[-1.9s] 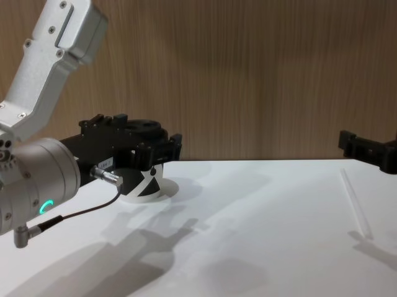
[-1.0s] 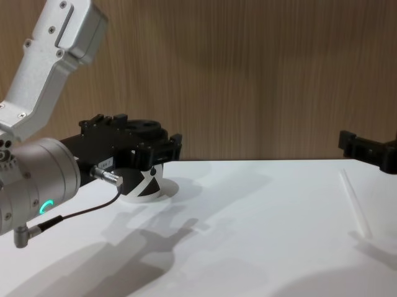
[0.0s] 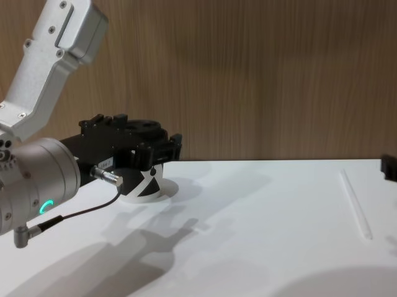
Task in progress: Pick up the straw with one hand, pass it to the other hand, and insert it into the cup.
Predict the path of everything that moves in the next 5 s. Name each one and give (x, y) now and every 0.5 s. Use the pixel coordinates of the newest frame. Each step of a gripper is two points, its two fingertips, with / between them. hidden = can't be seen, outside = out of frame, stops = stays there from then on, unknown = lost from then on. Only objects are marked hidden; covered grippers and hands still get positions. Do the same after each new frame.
white straw: (356, 204) (356, 204) (356, 204) (356, 204) (356, 204) (356, 204) (356, 204) (356, 204) (357, 203) (350, 201) (347, 197)
right gripper: (385, 166)/(396, 165) (391, 191)/(396, 186) (366, 197)/(396, 190) (348, 198)/(396, 190) (347, 201)/(396, 189) (346, 204)/(396, 190) (348, 210)/(394, 196) (350, 215)/(390, 203) (359, 218)/(384, 211) (371, 218)/(382, 215) (379, 217)/(385, 215)

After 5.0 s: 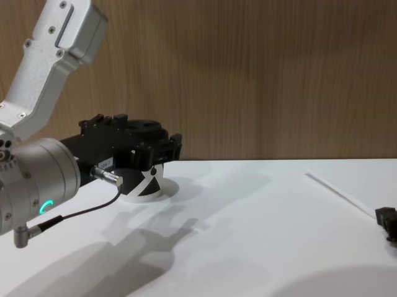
white straw: (347, 197) (341, 140) (330, 62) (339, 30) (344, 10) hidden hidden hidden hidden hidden hidden
left gripper: (177, 147)/(122, 124) (177, 147)/(122, 124) (177, 147)/(122, 124) (177, 147)/(122, 124) (177, 146)/(122, 124) (177, 145)/(121, 123) (174, 137)/(119, 117) (163, 97)/(108, 88) (133, 36)/(84, 44) (78, 0)/(36, 10) outside
right gripper: (379, 217)/(385, 215) (377, 166)/(382, 165) (370, 92)/(375, 90) (346, 35)/(352, 34) (332, 0)/(339, 0) outside outside outside outside outside outside

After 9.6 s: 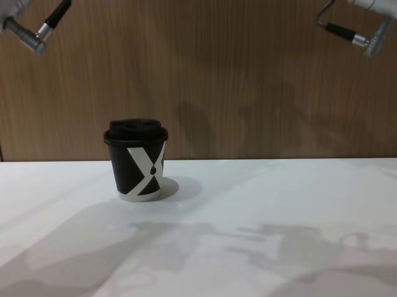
white straw: hidden hidden hidden (171, 13) (152, 19) (140, 26) (138, 35) (136, 44) (143, 49) (148, 53) (150, 54)
left gripper: outside outside outside outside outside (143, 4)/(137, 4) (145, 15)/(138, 14) (143, 27)/(136, 25) (150, 33)/(144, 31) (157, 38)/(150, 36) (158, 40)/(151, 38)

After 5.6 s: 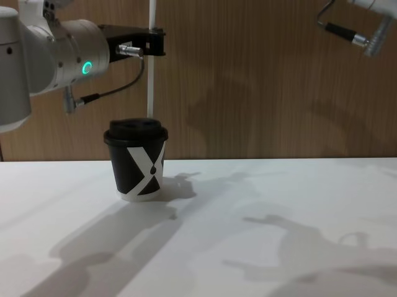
white straw: (151, 56) (151, 60) (150, 64) (149, 71) (151, 75) (153, 86) (157, 105) (158, 109) stops
left gripper: (160, 43)/(153, 41) (159, 46)/(153, 45) (158, 51)/(151, 49) (157, 58)/(150, 56) (160, 64)/(151, 61) (163, 66)/(144, 62) (168, 65)/(127, 58) (157, 69)/(106, 61) (154, 84)/(101, 76) (156, 97)/(102, 88) (158, 102)/(103, 93)
right gripper: outside outside outside outside outside outside outside outside outside (192, 11)/(212, 17) (196, 19)/(216, 24)

